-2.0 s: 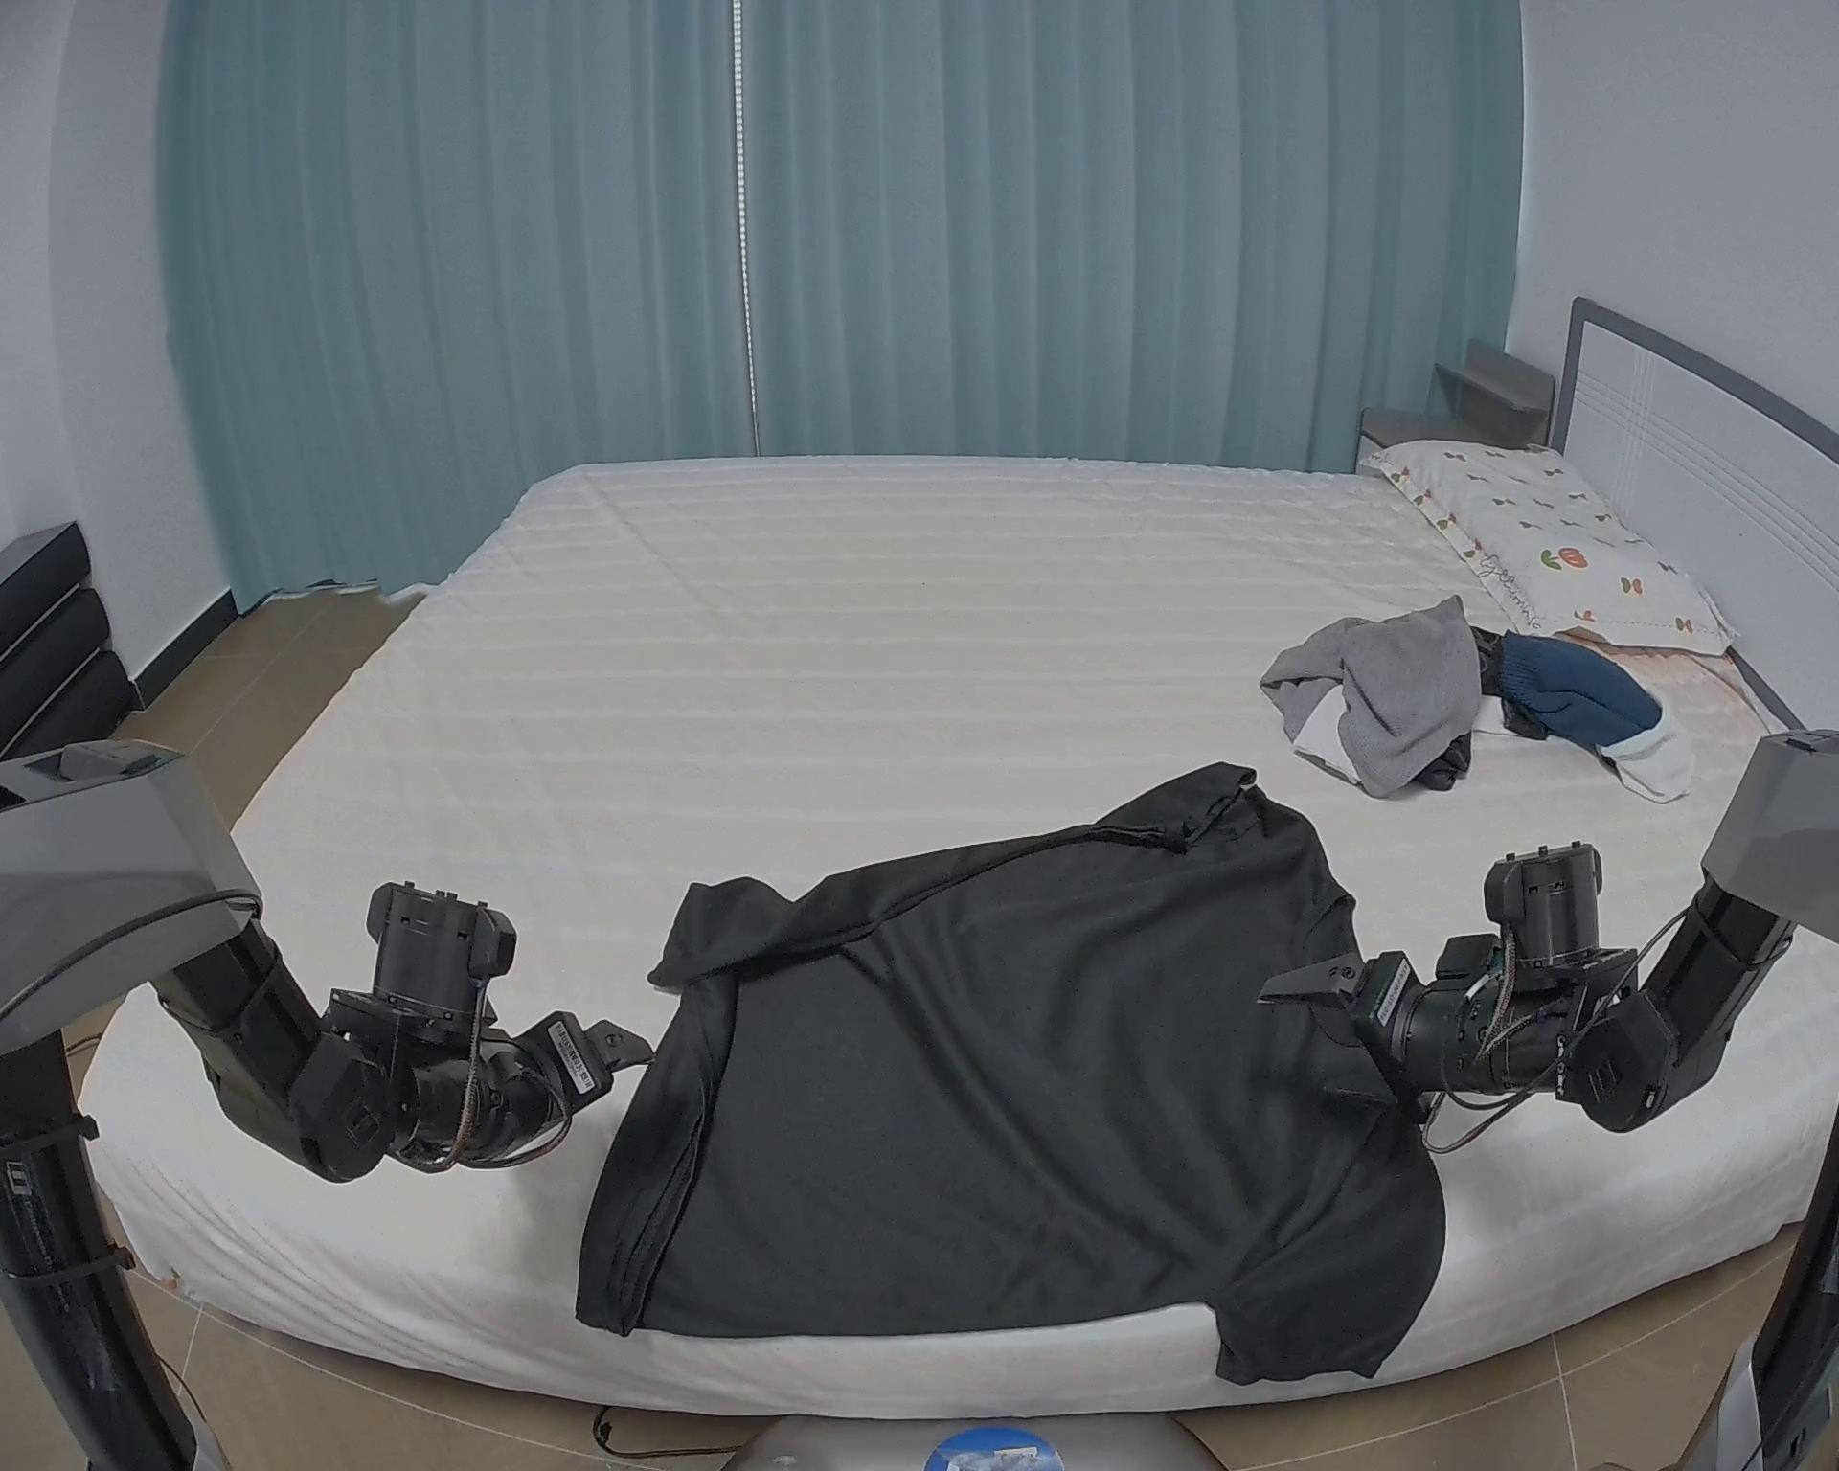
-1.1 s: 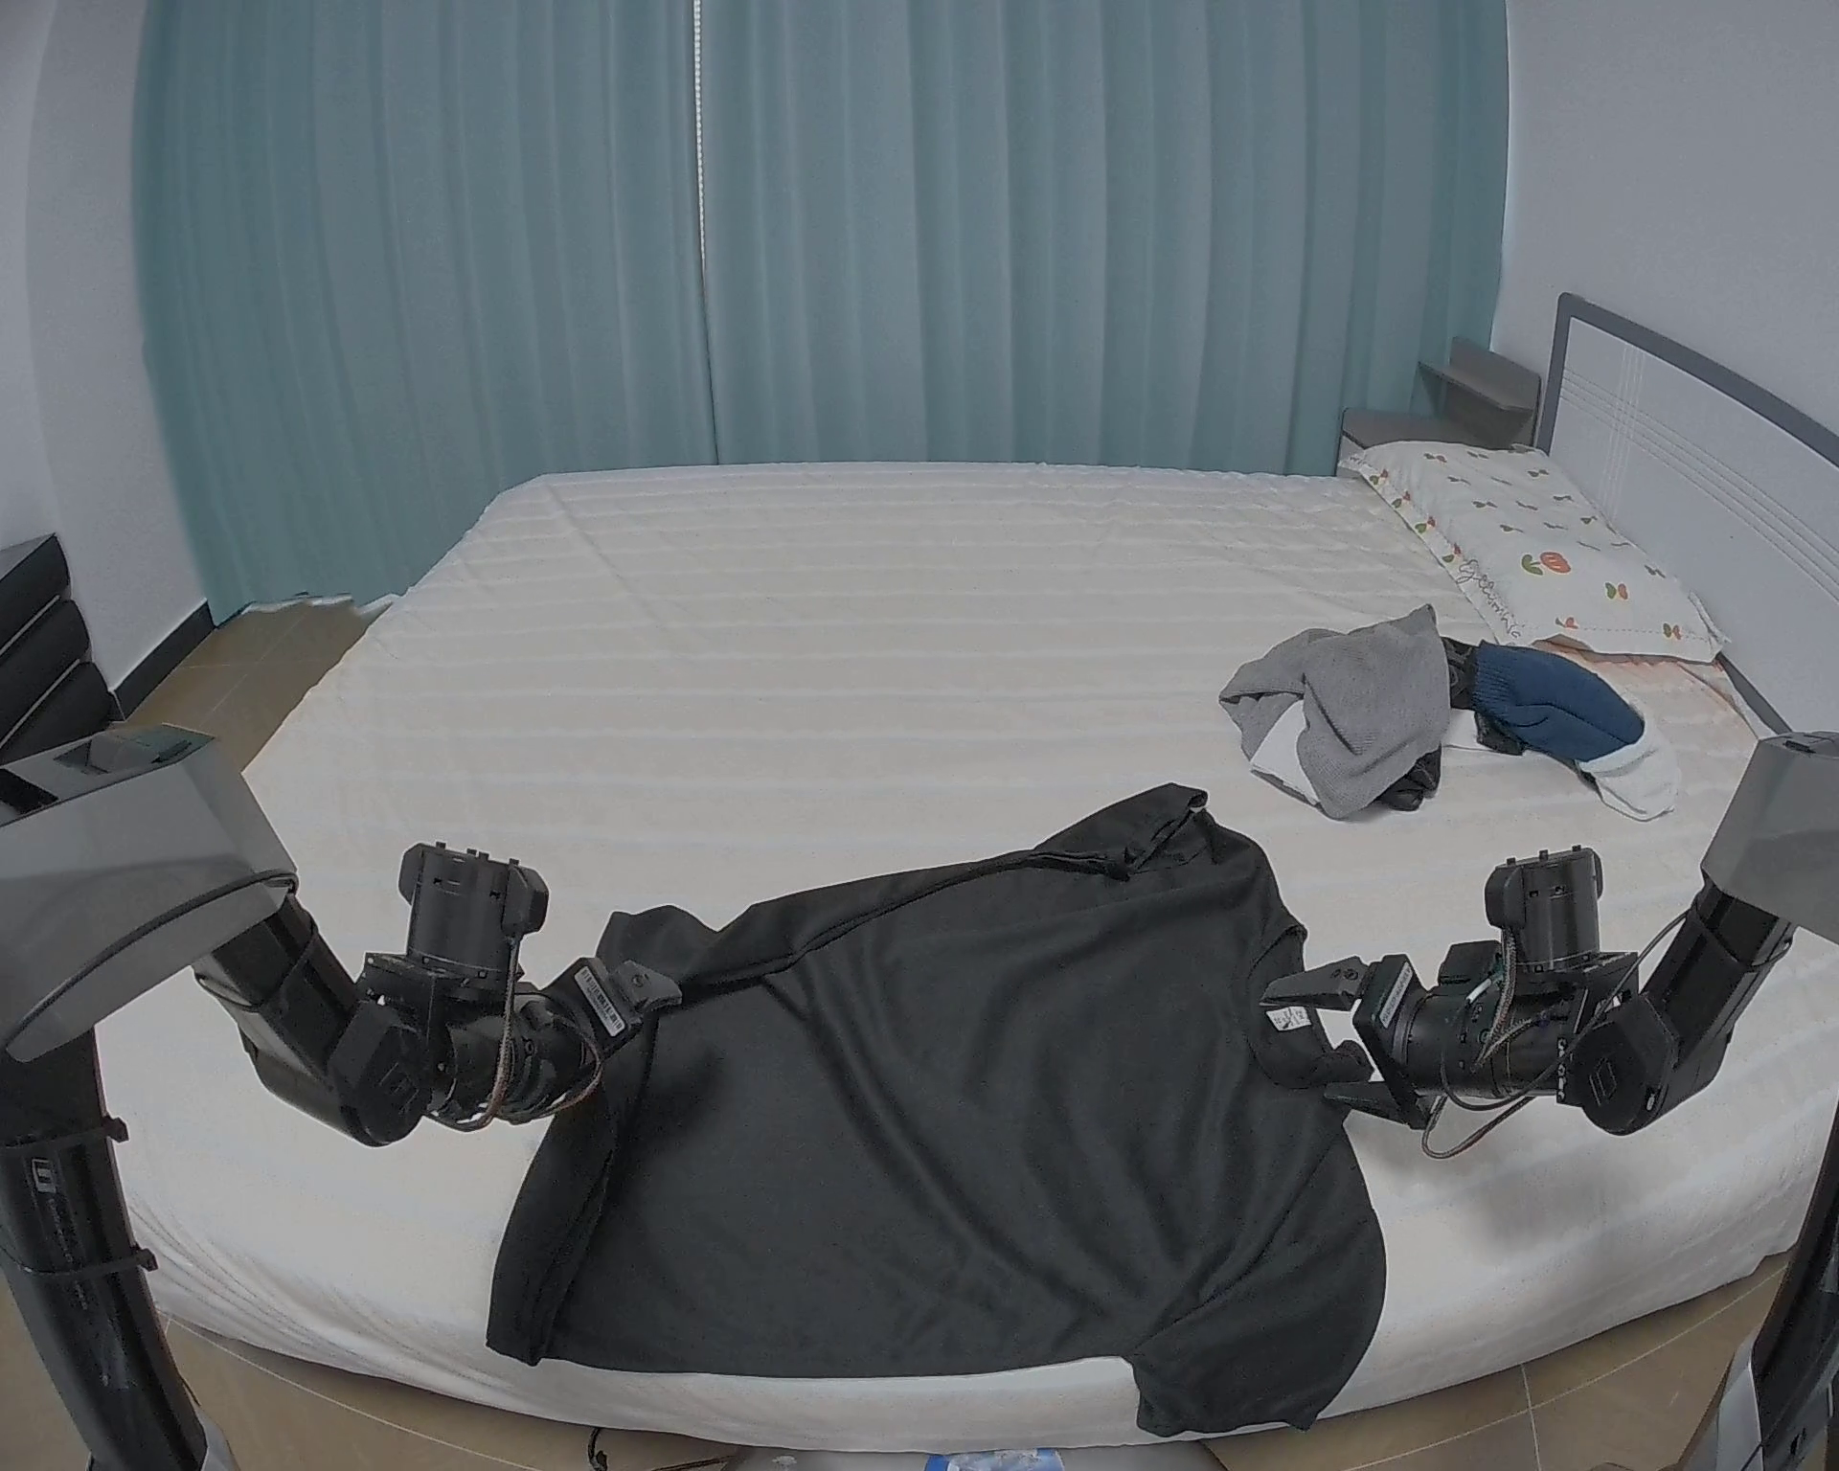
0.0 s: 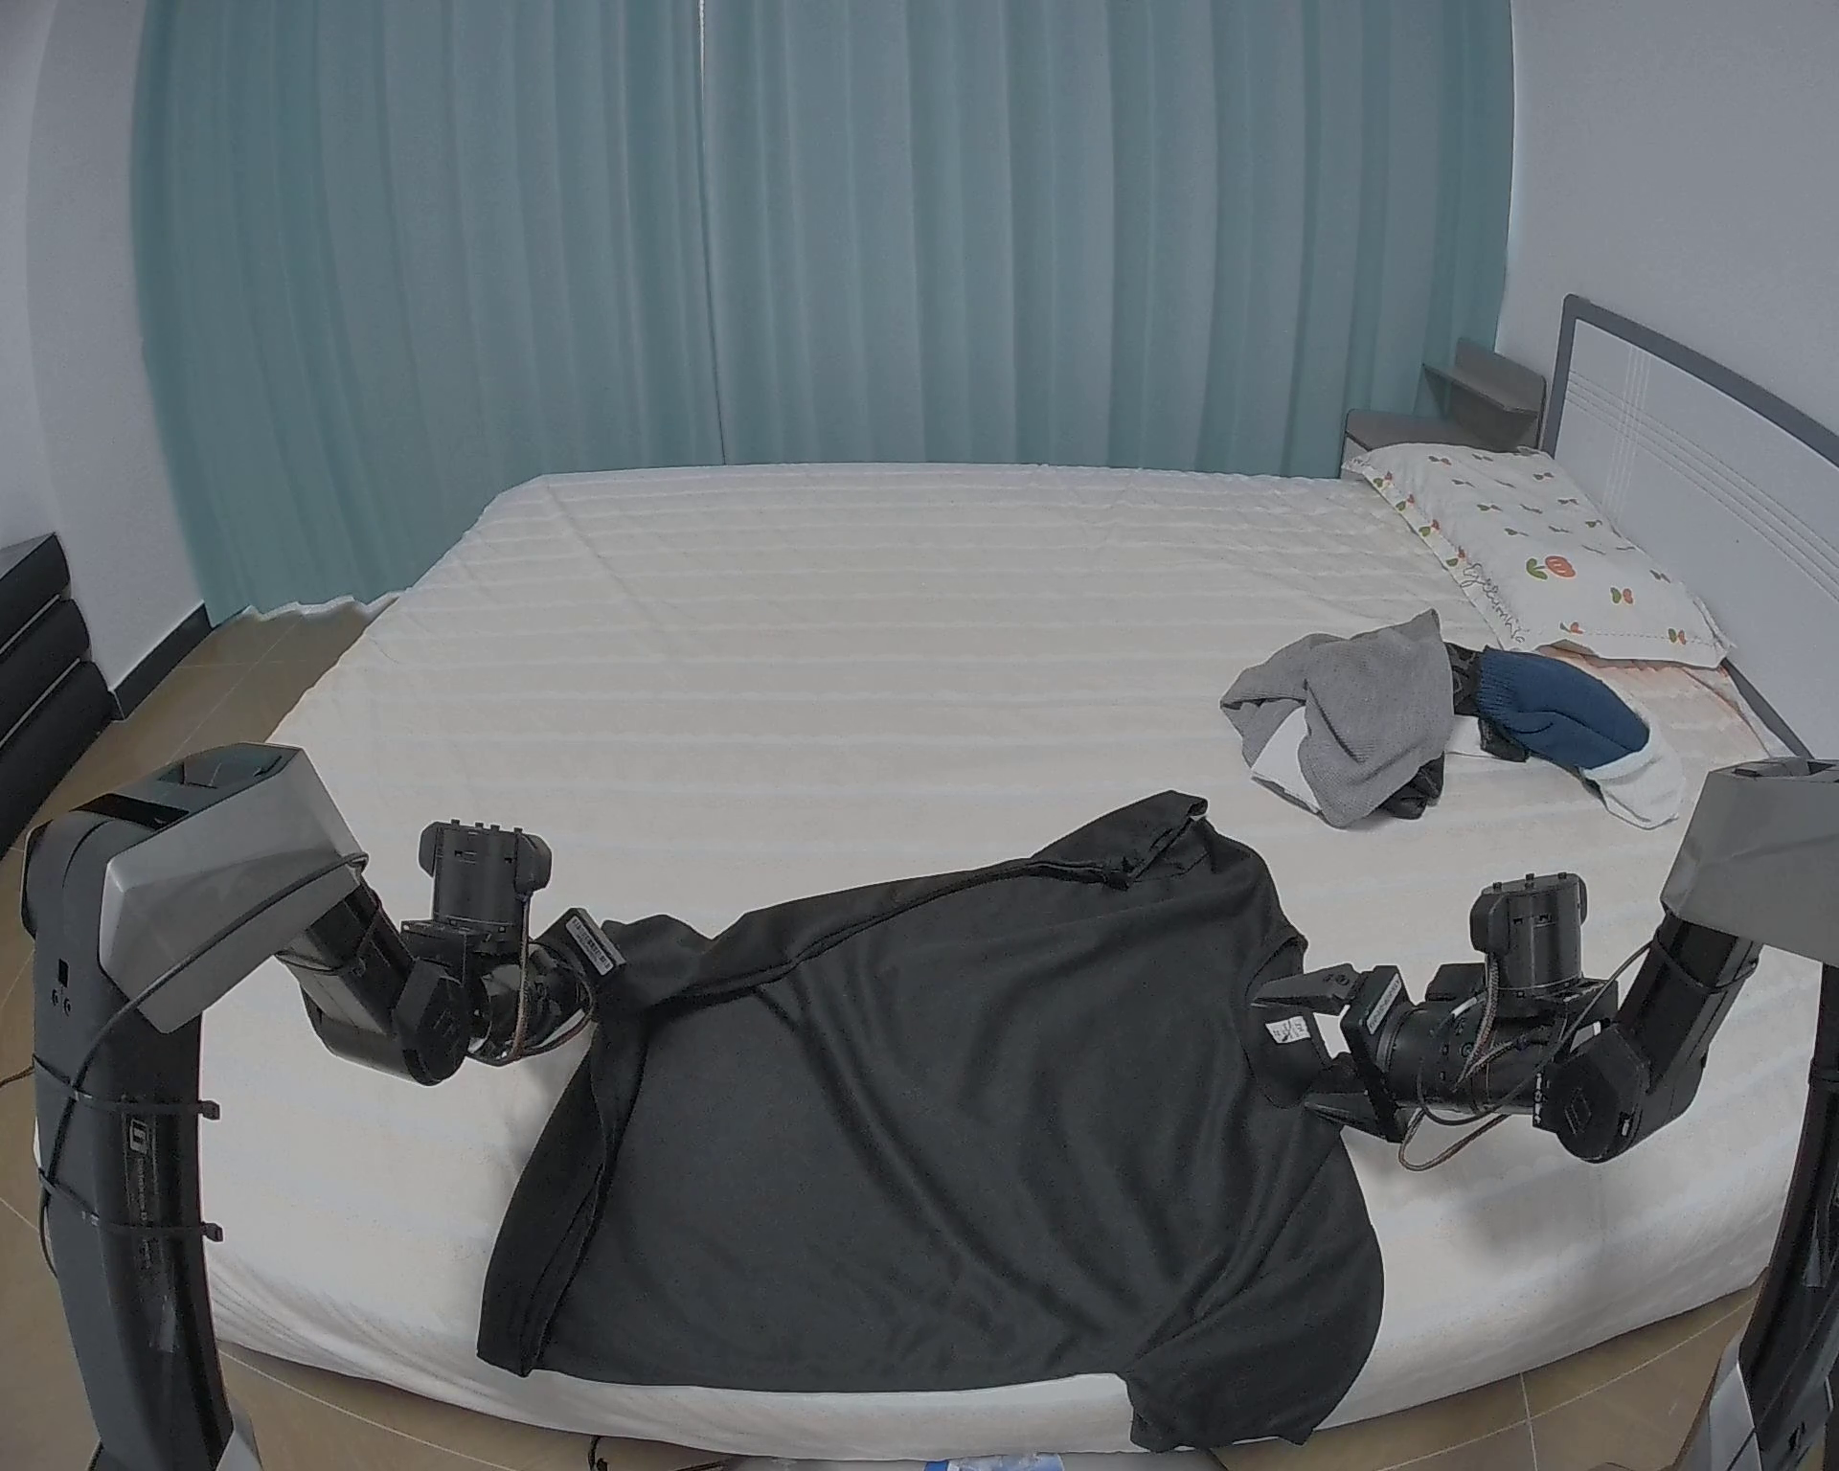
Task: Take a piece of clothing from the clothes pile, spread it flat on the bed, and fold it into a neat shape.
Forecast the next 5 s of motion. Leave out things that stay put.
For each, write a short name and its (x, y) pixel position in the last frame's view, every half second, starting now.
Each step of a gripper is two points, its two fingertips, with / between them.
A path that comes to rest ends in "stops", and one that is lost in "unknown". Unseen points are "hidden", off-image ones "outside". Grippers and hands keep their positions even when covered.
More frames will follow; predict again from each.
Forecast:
black T-shirt: (960, 1138) (951, 1126) (950, 1125) (949, 1124) (948, 1123) (948, 1123) (946, 1110) (945, 1111) (945, 1112) (945, 1100) (947, 1091)
robot's left gripper: (586, 978)/(603, 963) (566, 872)/(570, 868) (543, 898)/(578, 860) (537, 926)/(598, 833) (542, 959)/(608, 867) (571, 920)/(576, 915) (561, 811)/(564, 806) (554, 818)/(572, 780) (527, 889)/(568, 791) (520, 1024)/(571, 918) (587, 1129)/(675, 1045)

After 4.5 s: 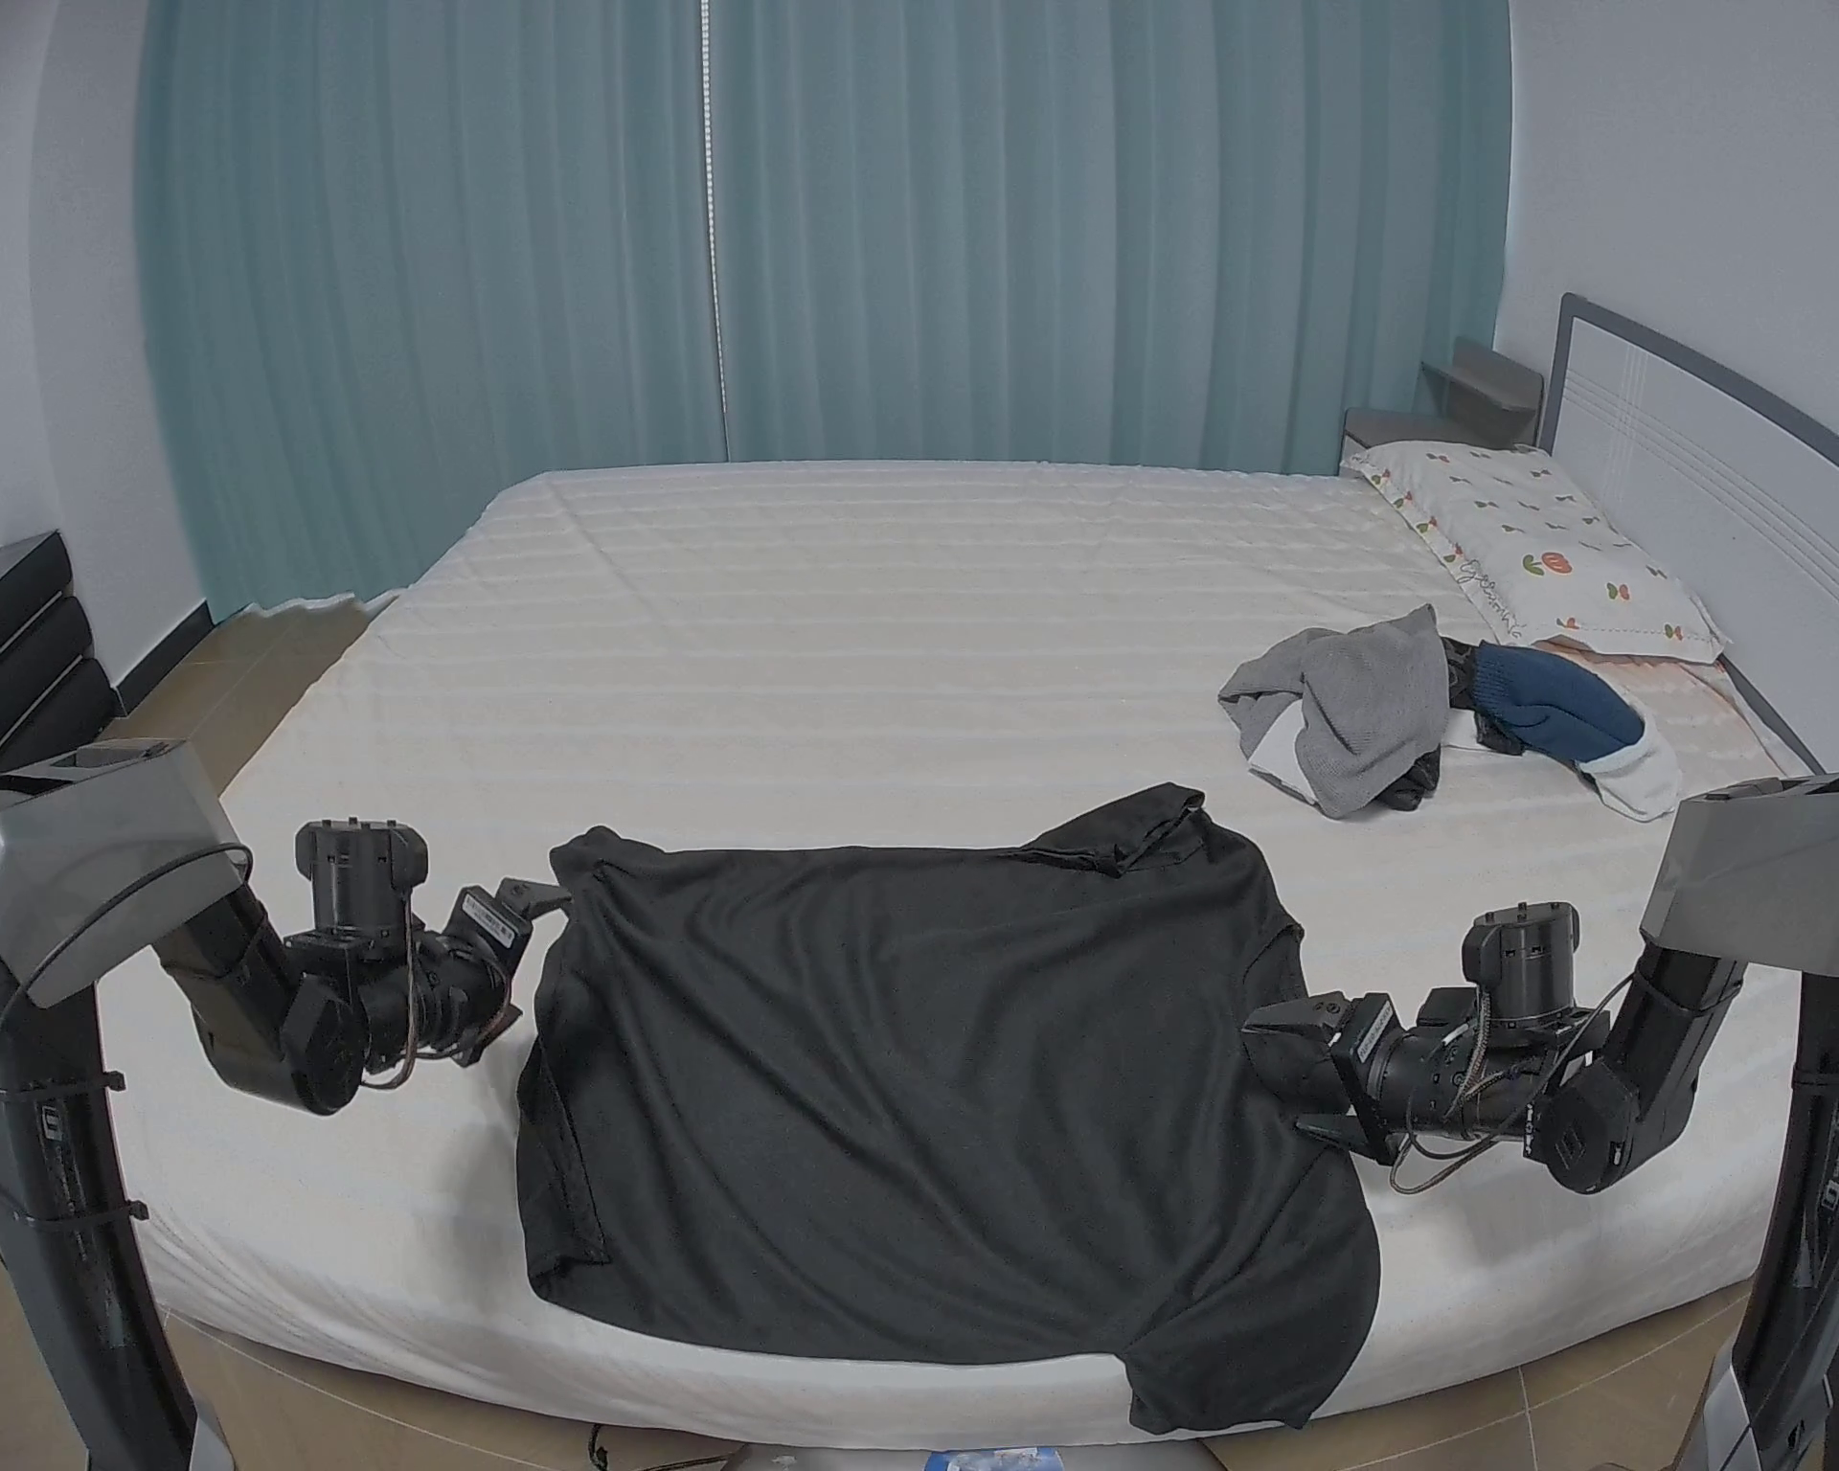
robot's left gripper: (520, 1024)/(571, 918) (587, 1129)/(675, 1045) (633, 1195)/(737, 1123) (538, 1250)/(648, 1196) (435, 1261)/(533, 1201) (431, 1263)/(521, 1198) (472, 1265)/(478, 1261) (458, 1292)/(464, 1289) (461, 1292)/(467, 1289) (462, 1298)/(468, 1295) (462, 1328)/(468, 1326)
robot's right gripper: (1255, 1010)/(1303, 1106) (1255, 1014)/(1303, 1108) (1253, 1020)/(1302, 1113) (1252, 1020)/(1302, 1113) (1252, 1021)/(1302, 1113) (1271, 1012)/(1321, 1105) (1307, 1072)/(1380, 1130) (1303, 1192)/(1392, 1205) (1321, 1215)/(1350, 1218) (1379, 1268)/(1384, 1268) (1397, 1287)/(1403, 1286)

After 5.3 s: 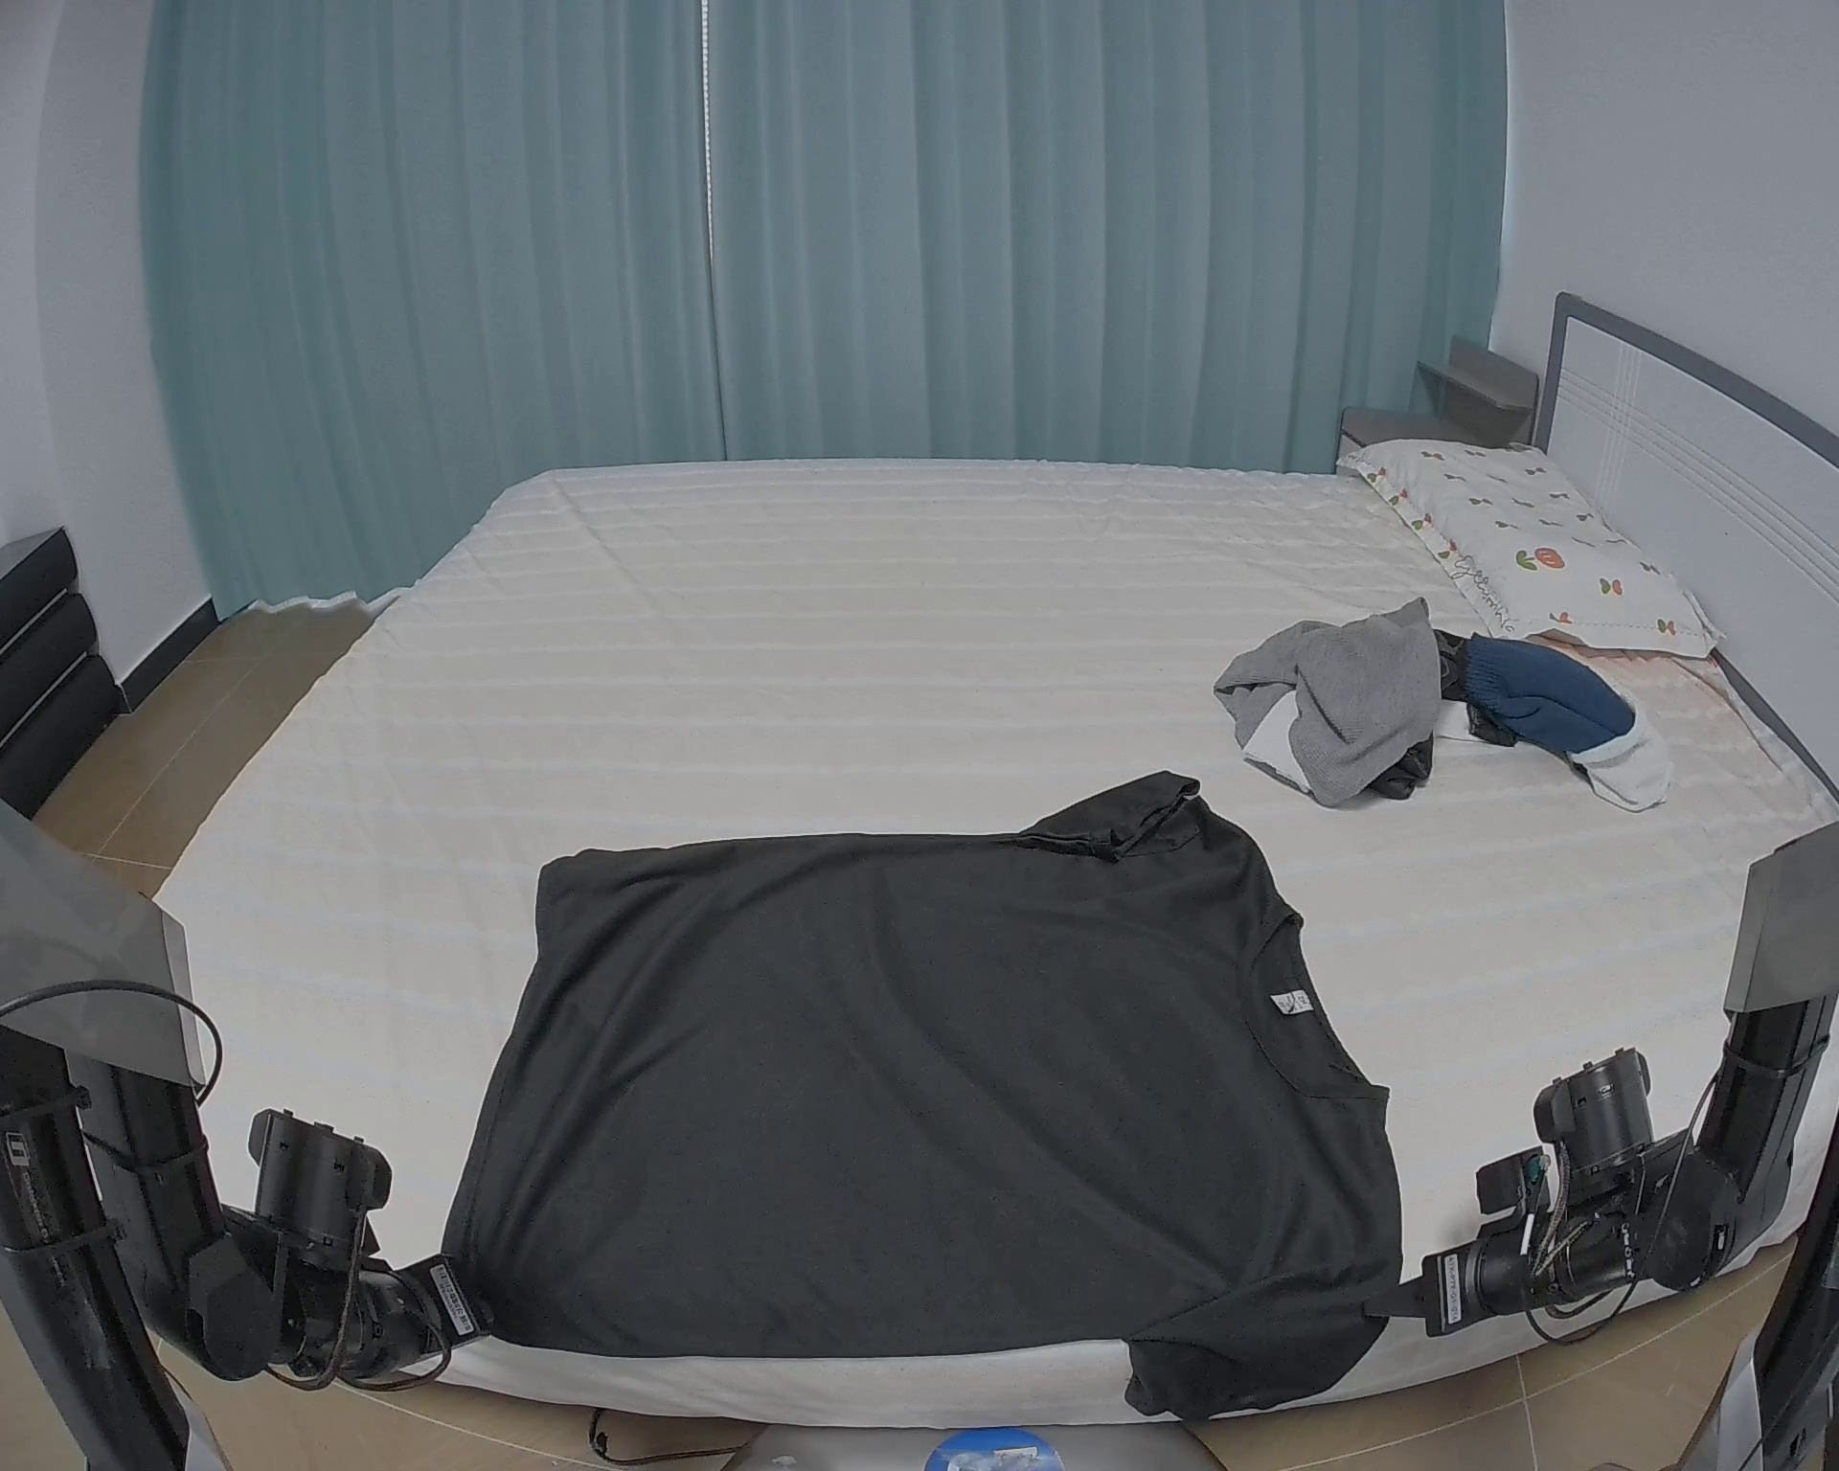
black T-shirt: (942, 1098) (942, 1098) (968, 1101) (1011, 1106) (1003, 1161) (996, 1153) (988, 1144) stops
robot's left gripper: (439, 1330)/(494, 1310) (402, 1283)/(504, 1233) (401, 1262)/(493, 1200) (405, 1232)/(494, 1167) (443, 1206)/(526, 1130) (456, 1214)/(538, 1137) (456, 1225)/(538, 1147) (456, 1228)/(538, 1149) (472, 1108)/(549, 1022) (523, 927)/(597, 837) (543, 907)/(610, 826)
robot's right gripper: (1365, 1290)/(1436, 1267) (1359, 1192)/(1458, 1196) (1330, 1126)/(1424, 1147) (1325, 1110)/(1418, 1136) (1311, 1102)/(1401, 1135) (1305, 1107)/(1396, 1140) (1303, 1113)/(1394, 1146) (1303, 1112)/(1394, 1145) (1301, 1109)/(1390, 1143) (1292, 1092)/(1378, 1136) (1289, 1078)/(1372, 1126)

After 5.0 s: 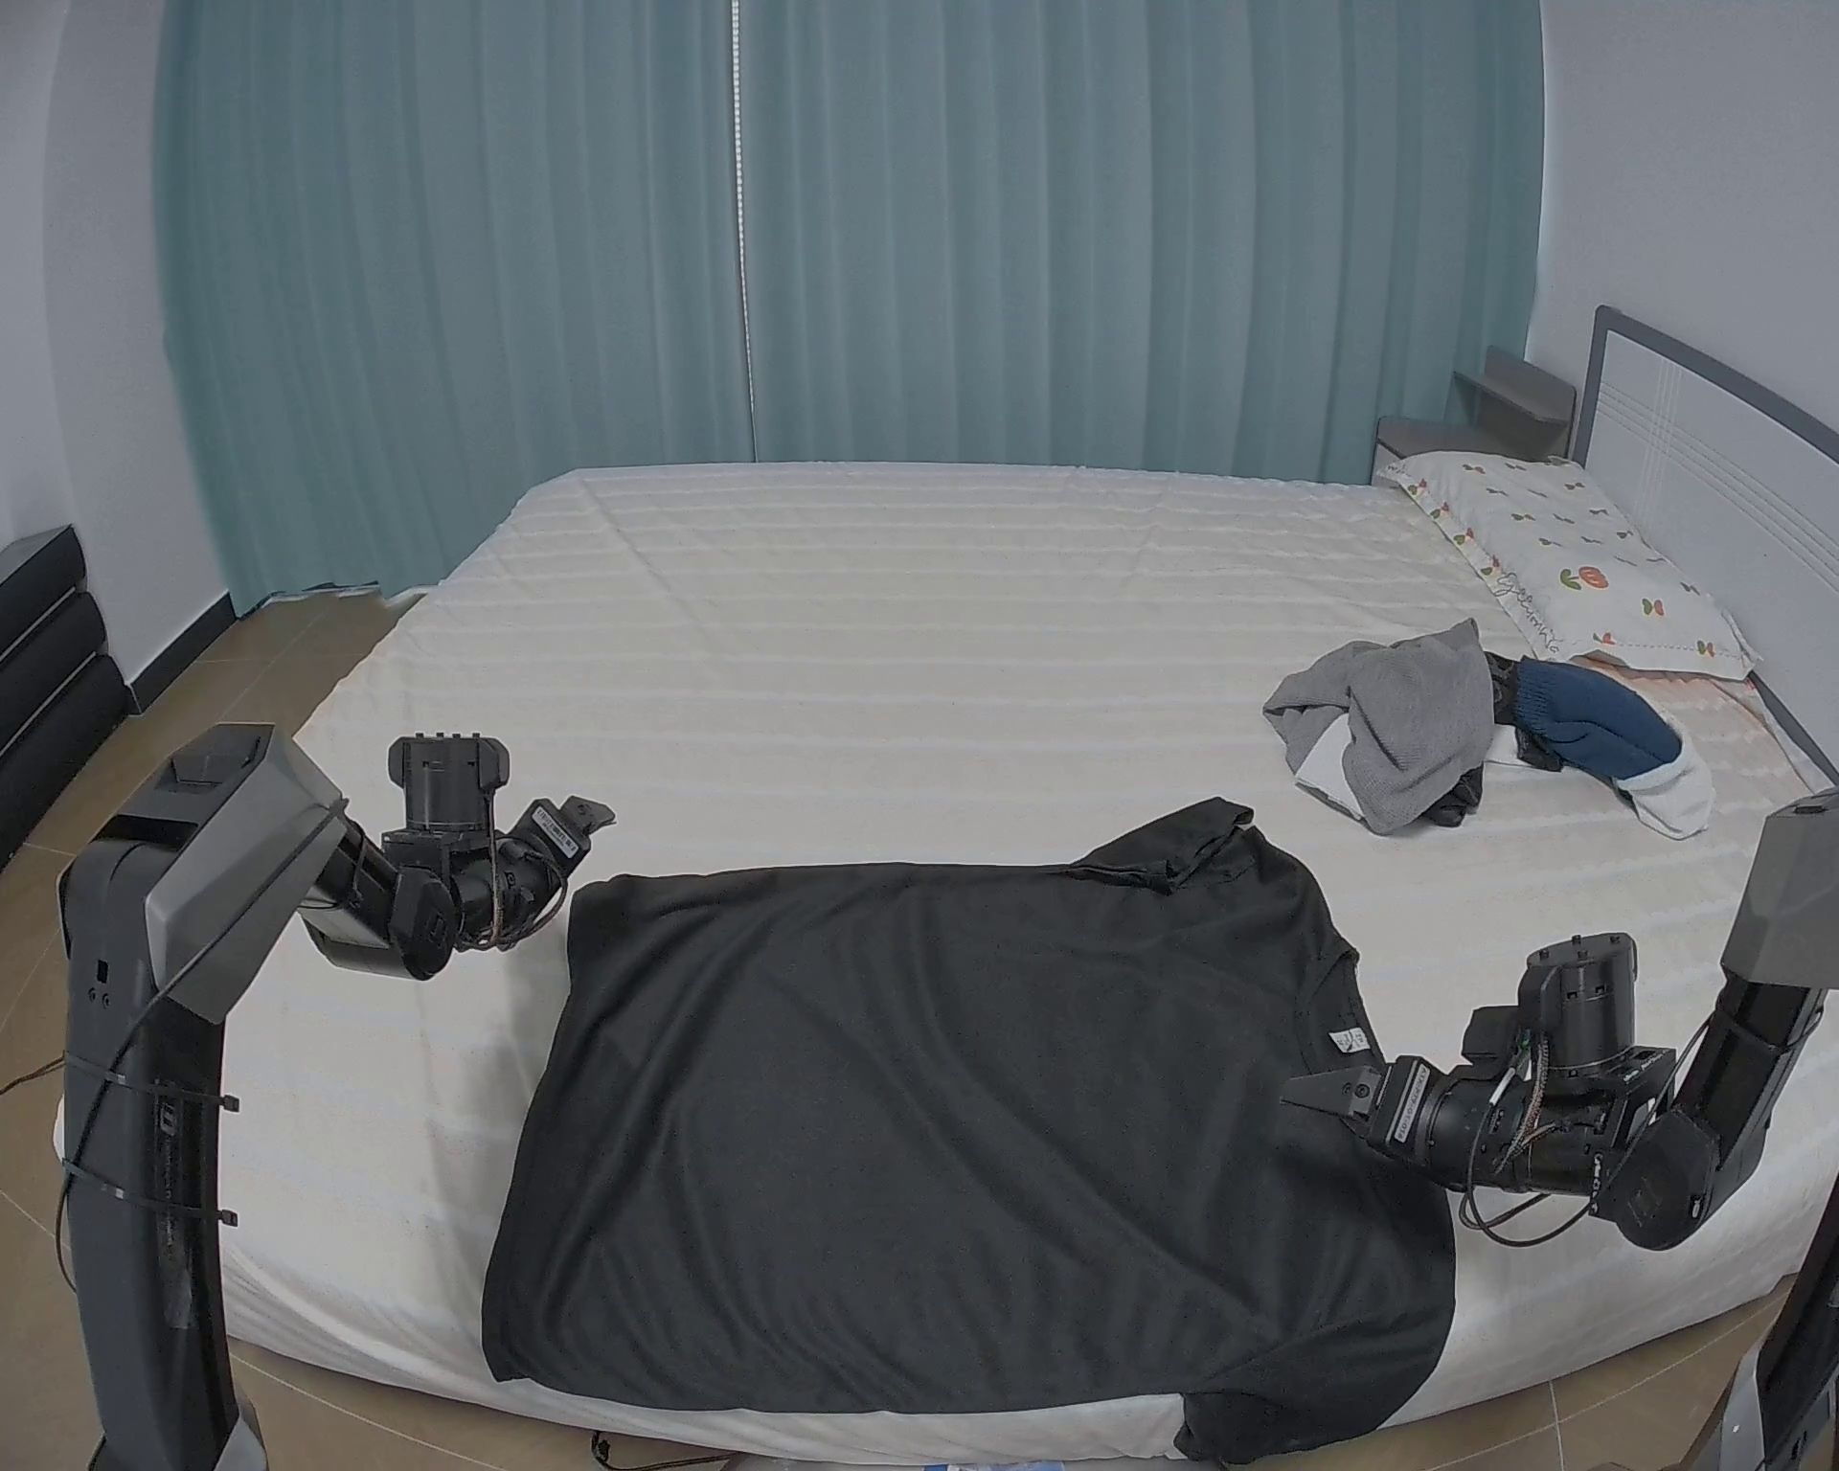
robot's left gripper: (543, 907)/(610, 826) (567, 920)/(619, 859) (584, 870)/(588, 866) (572, 851)/(576, 847) (567, 869)/(583, 849) (543, 906)/(599, 822) (539, 935)/(588, 843) (534, 933)/(583, 839) (535, 933)/(584, 840) (536, 934)/(586, 840) (545, 902)/(595, 810)
robot's right gripper: (1289, 1078)/(1372, 1126) (1283, 1087)/(1367, 1135) (1285, 1083)/(1369, 1131) (1284, 1064)/(1366, 1115) (1293, 1017)/(1367, 1083) (1265, 929)/(1339, 1003) (1179, 829)/(1256, 903) (1146, 809)/(1221, 877) (1137, 739)/(1203, 798) (1195, 734)/(1265, 779) (1237, 748)/(1307, 798)

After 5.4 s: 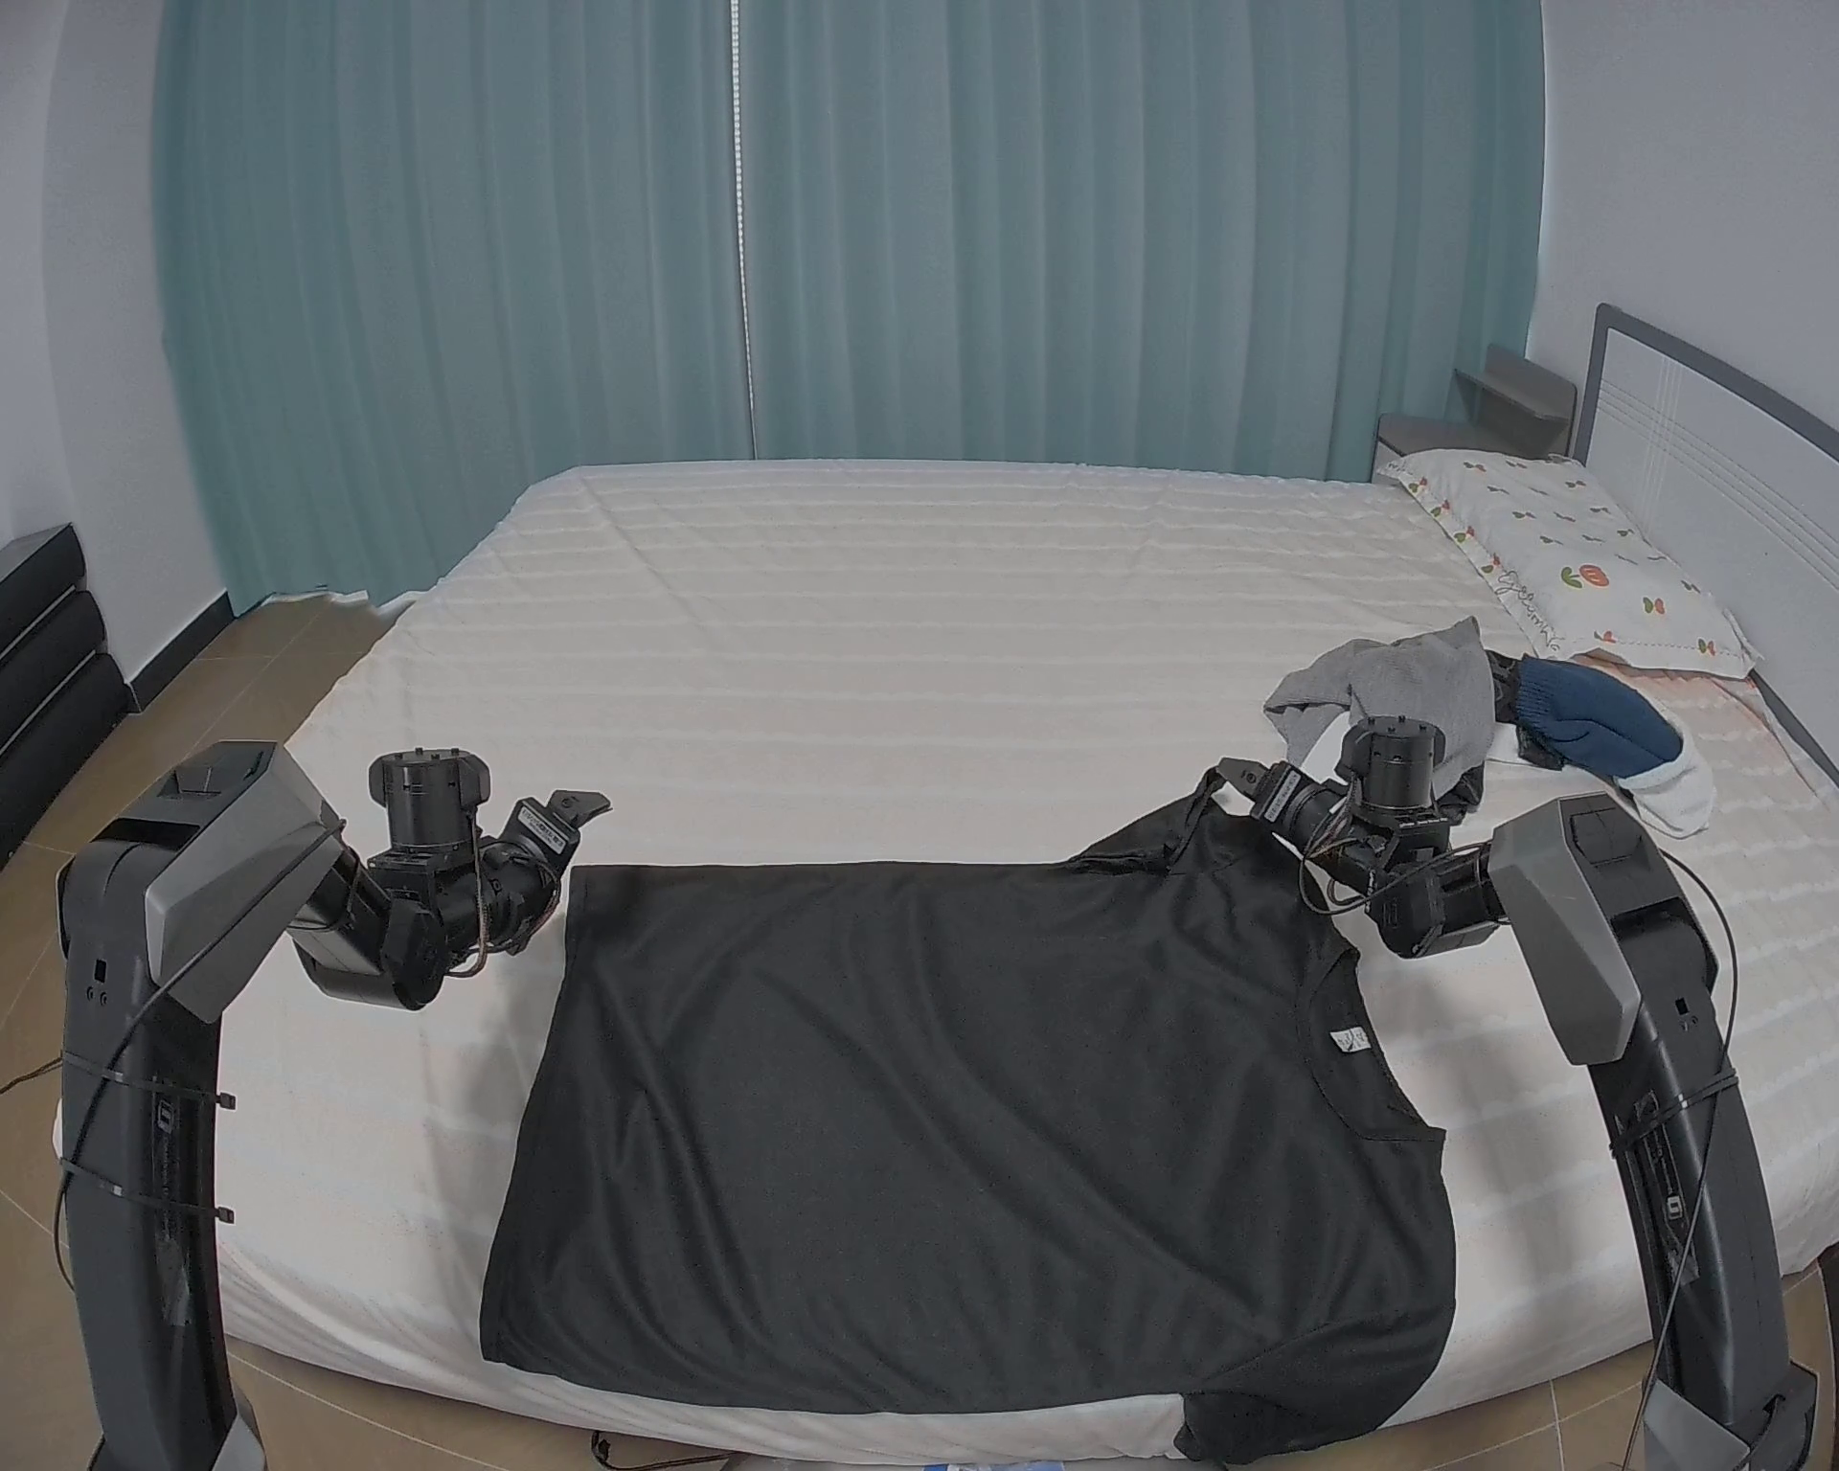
black T-shirt: (980, 1132) (980, 1132) (982, 1130) (983, 1112) (983, 1109) (983, 1114) (983, 1117) (983, 1118) (983, 1116) (983, 1076) (982, 1037)
robot's left gripper: (557, 898)/(606, 807) (554, 896)/(606, 808) (582, 901)/(621, 853) (577, 853)/(581, 848) (575, 851)/(578, 847) (579, 854)/(582, 850) (572, 879)/(597, 846) (534, 898)/(591, 814) (507, 961)/(567, 866) (487, 1124)/(552, 1026) (494, 1198)/(575, 1121)
robot's right gripper: (1228, 758)/(1300, 808) (1267, 808)/(1272, 811) (1295, 779)/(1299, 782) (1308, 749)/(1312, 752) (1307, 761)/(1311, 764) (1299, 782)/(1303, 784) (1272, 781)/(1317, 812) (1295, 777)/(1367, 829) (1335, 873)/(1412, 924) (1372, 1024)/(1444, 1080) (1379, 1069)/(1447, 1128)

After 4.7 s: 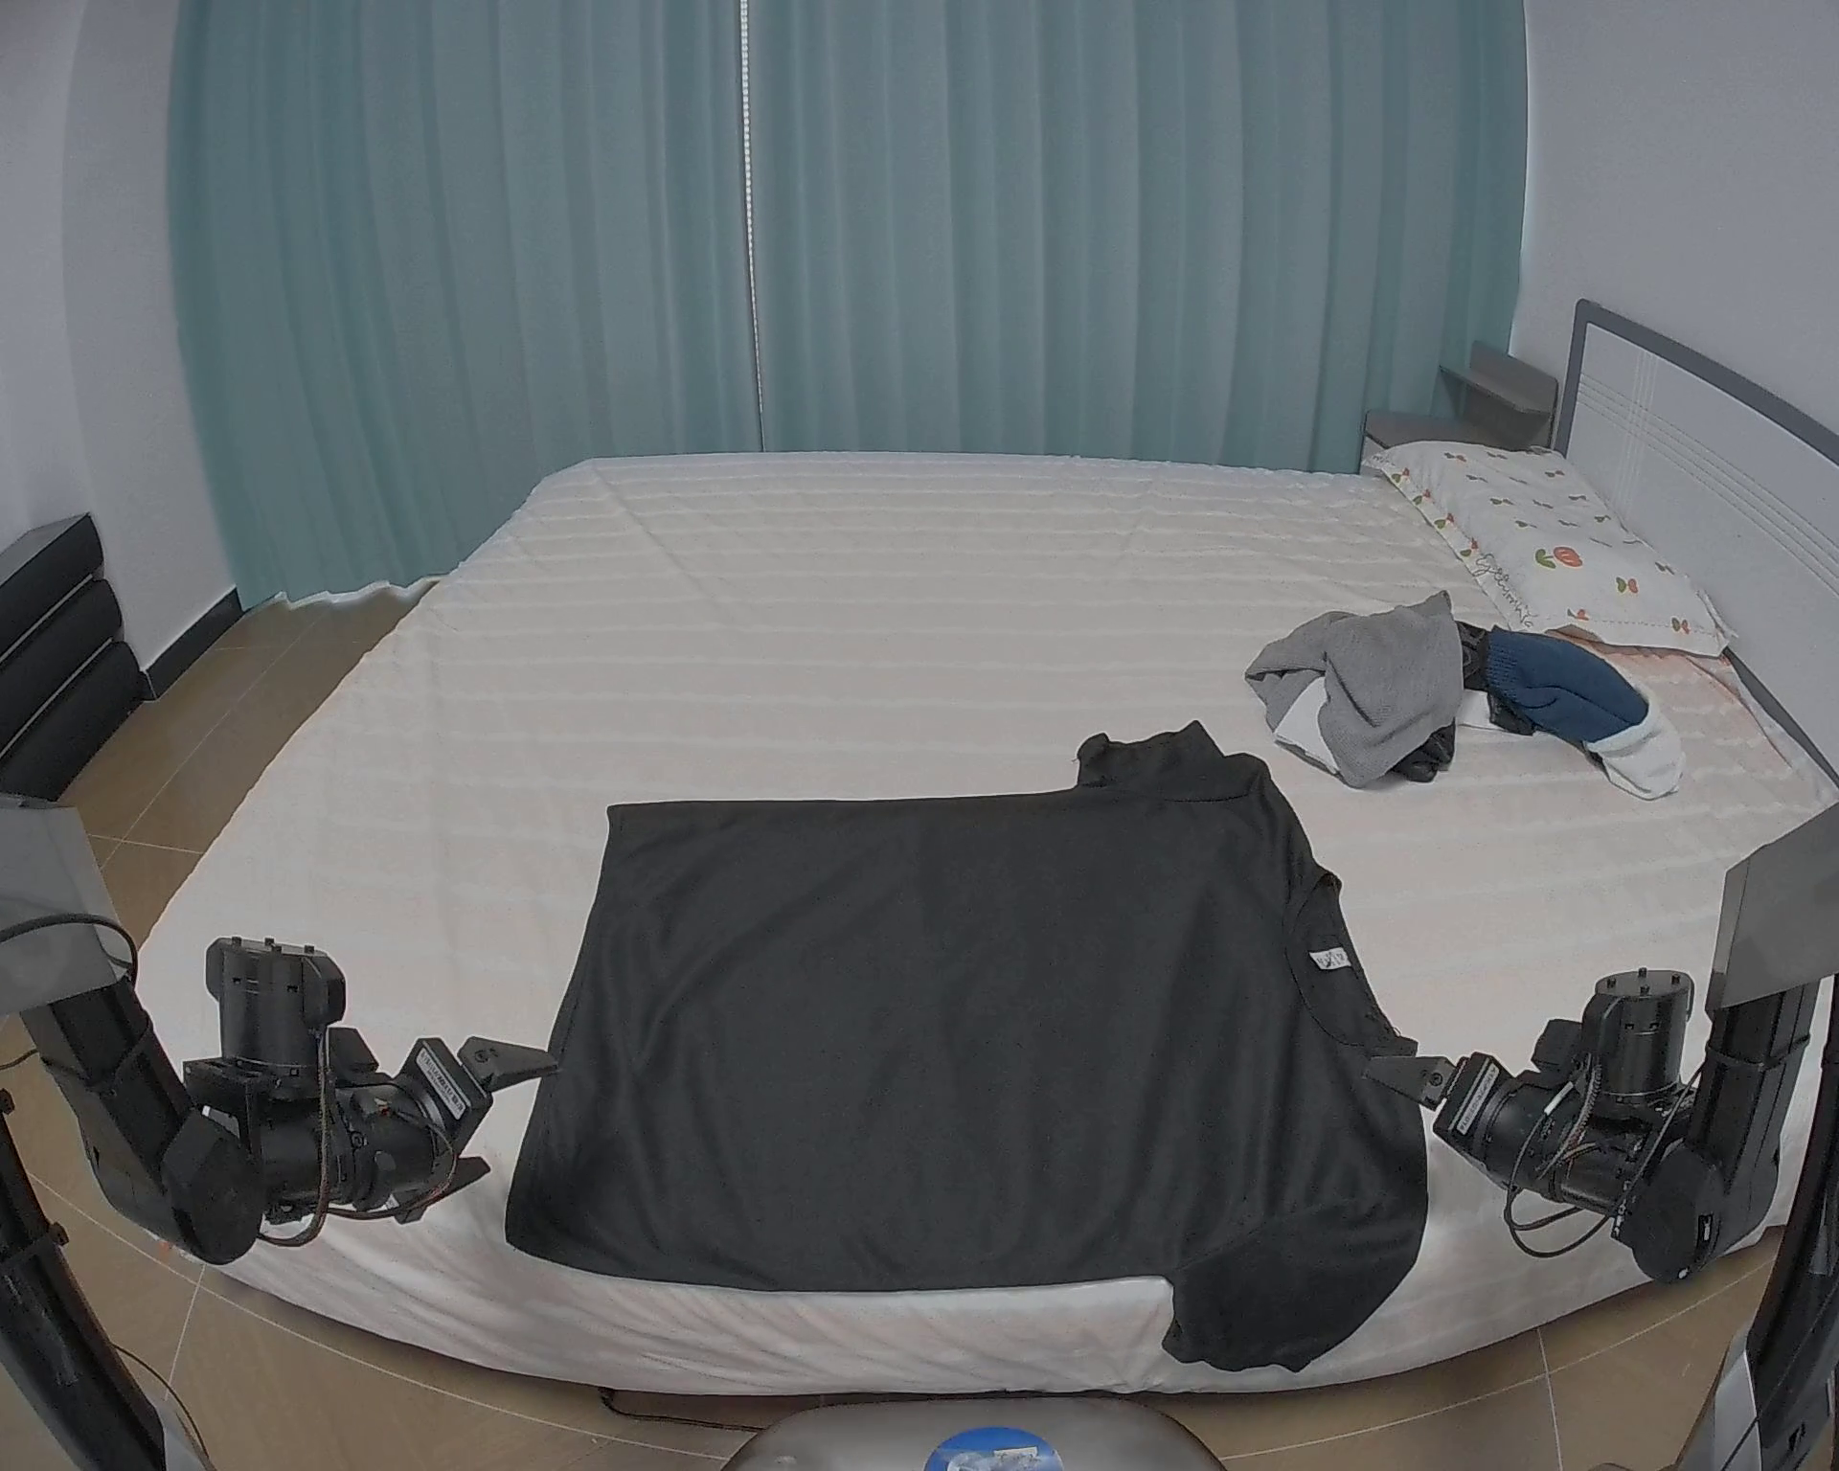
black T-shirt: (983, 1043) (981, 1033) (980, 1022) (981, 1020) (982, 1019) (980, 1017) (979, 1016) (975, 1010) (972, 999) stops
robot's left gripper: (487, 1169)/(554, 1074) (500, 1212)/(592, 1156) (502, 1187)/(599, 1153) (521, 1198)/(622, 1170) (563, 1197)/(569, 1195) (538, 1197)/(544, 1195) (536, 1190)/(541, 1187) (528, 1182)/(533, 1179) stops
robot's right gripper: (1379, 1058)/(1447, 1117) (1378, 1067)/(1446, 1126) (1373, 1071)/(1442, 1129) (1372, 1072)/(1441, 1130) (1372, 1066)/(1439, 1123) (1359, 1093)/(1429, 1148) (1355, 1062)/(1422, 1118) (1379, 1028)/(1383, 1031) (1378, 963)/(1381, 966) (1367, 957)/(1431, 1010) (1360, 1100)/(1426, 1129)

